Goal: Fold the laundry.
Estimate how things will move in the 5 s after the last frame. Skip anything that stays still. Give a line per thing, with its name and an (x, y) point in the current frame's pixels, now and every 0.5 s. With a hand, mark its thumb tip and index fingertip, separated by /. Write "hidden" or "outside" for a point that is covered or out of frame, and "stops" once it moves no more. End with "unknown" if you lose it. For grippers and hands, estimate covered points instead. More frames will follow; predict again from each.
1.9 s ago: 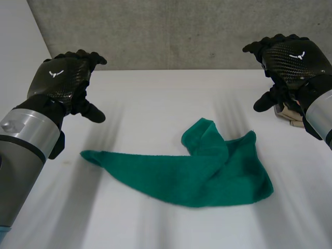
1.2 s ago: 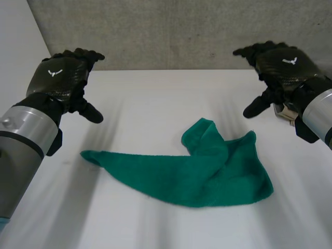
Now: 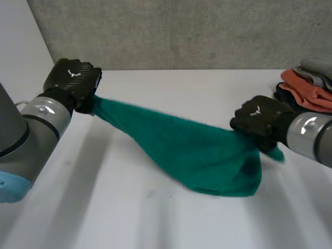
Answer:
green towel: (196, 150) (184, 121) (189, 132) (193, 143) (189, 124) (181, 80) (175, 53) (174, 96) (174, 131) stops
left robot hand: (88, 110)/(98, 86) (99, 107)/(109, 76) (105, 129)/(118, 94) (98, 140)/(113, 106) (91, 125)/(104, 91) (86, 89)/(95, 54) (82, 70)/(89, 36) (84, 124)/(92, 96) (86, 168)/(95, 146) (89, 174)/(98, 150) (90, 167)/(100, 145)
right robot hand: (265, 149)/(233, 126) (258, 140)/(232, 118) (257, 142)/(230, 112) (259, 147)/(236, 123) (265, 132)/(248, 113) (278, 91)/(263, 67) (287, 68)/(274, 40) (281, 115)/(267, 90) (276, 153)/(261, 131) stops

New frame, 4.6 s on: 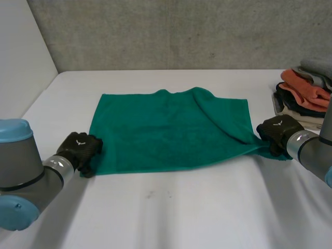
green towel: (174, 131) (175, 130) (176, 128) (177, 128) (178, 128) (181, 132) (182, 138) (161, 34) (192, 131) (196, 134) (195, 131)
left robot hand: (90, 175)/(99, 151) (90, 166)/(100, 144) (91, 156)/(101, 137) (95, 159)/(107, 139) (99, 159)/(113, 140) (94, 153)/(107, 135) (66, 163)/(84, 138) (53, 23)/(60, 0) (81, 117)/(89, 90) (79, 106)/(88, 79) (77, 111)/(85, 84)
right robot hand: (274, 154)/(259, 132) (274, 154)/(259, 132) (274, 154)/(258, 132) (274, 155)/(258, 132) (273, 155)/(258, 133) (281, 163)/(263, 141) (307, 167)/(281, 144) (297, 40)/(287, 9) (266, 161)/(253, 141) (271, 185)/(250, 159) (276, 174)/(258, 151)

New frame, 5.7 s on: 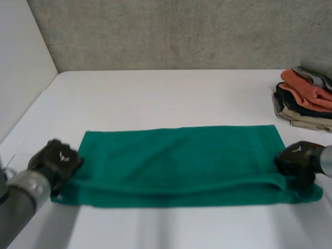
green towel: (186, 168) (189, 151) (192, 149) (188, 152) (185, 155) (181, 158) (187, 159) (184, 162) (185, 163) (181, 165) (181, 165)
left robot hand: (57, 191)/(80, 167) (88, 138)/(99, 122) (96, 125)/(113, 96) (94, 133)/(111, 98) (93, 141)/(108, 100) (91, 149)/(106, 101) (105, 150)/(121, 103) (111, 146)/(127, 98) (173, 143)/(186, 97) (162, 174)/(171, 141) (155, 153)/(171, 104)
right robot hand: (303, 192)/(278, 165) (278, 137)/(261, 118) (282, 128)/(262, 87) (237, 137)/(220, 104) (192, 145)/(178, 122) (147, 154)/(135, 139) (230, 181)/(210, 162) (169, 181)/(149, 156) (218, 155)/(201, 111) (213, 171)/(191, 134) (208, 194)/(179, 151)

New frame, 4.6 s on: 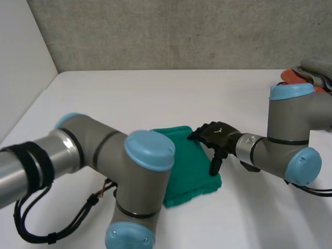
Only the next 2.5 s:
green towel: (181, 165) (181, 165) (177, 154) (173, 143) (295, 3) (319, 68)
left robot hand: (158, 179)/(167, 148) (155, 147)/(172, 93) (162, 150)/(183, 95) (169, 154)/(193, 98) (197, 119)/(238, 47) (198, 138)/(239, 72)
right robot hand: (213, 173)/(189, 138) (206, 199)/(176, 154) (202, 177)/(177, 142) (198, 155)/(178, 130) (325, 13)/(314, 0) outside

